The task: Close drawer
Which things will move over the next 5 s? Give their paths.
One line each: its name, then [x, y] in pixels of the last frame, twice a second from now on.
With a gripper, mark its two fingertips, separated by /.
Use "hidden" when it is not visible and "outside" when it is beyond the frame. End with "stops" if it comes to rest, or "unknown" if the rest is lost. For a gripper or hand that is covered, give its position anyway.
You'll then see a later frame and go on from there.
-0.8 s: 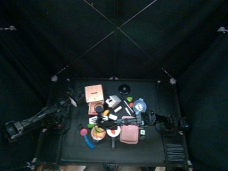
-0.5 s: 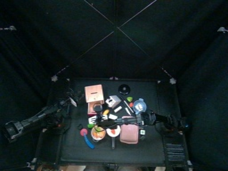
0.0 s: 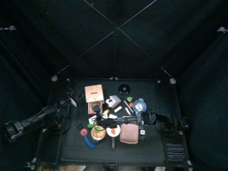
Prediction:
wooden box with slot: [94, 95] [94, 95] [94, 95] [94, 95] [94, 95] [94, 95] [94, 95] [93, 97] [93, 99] stops
wooden drawer with red front: [95, 107] [95, 106] [95, 105] [95, 105] [95, 104] [95, 103] [95, 101] [94, 101] [93, 103] stops
robot's left gripper: [81, 91]/[85, 96] [81, 91]/[85, 96] [81, 91]/[85, 96] [84, 83]/[89, 85] [91, 83]/[96, 84] [91, 83]/[97, 85] [91, 83]/[97, 85] [91, 85]/[96, 87] [90, 88]/[95, 91] [90, 88]/[95, 91] [88, 86]/[93, 89]
robot's right gripper: [92, 117]/[96, 115] [93, 115]/[97, 113] [93, 112]/[97, 111] [92, 111]/[97, 110] [92, 111]/[96, 110] [92, 110]/[97, 108] [92, 106]/[97, 105] [90, 106]/[94, 104] [90, 108]/[94, 106] [89, 110]/[94, 108] [87, 114]/[94, 110]

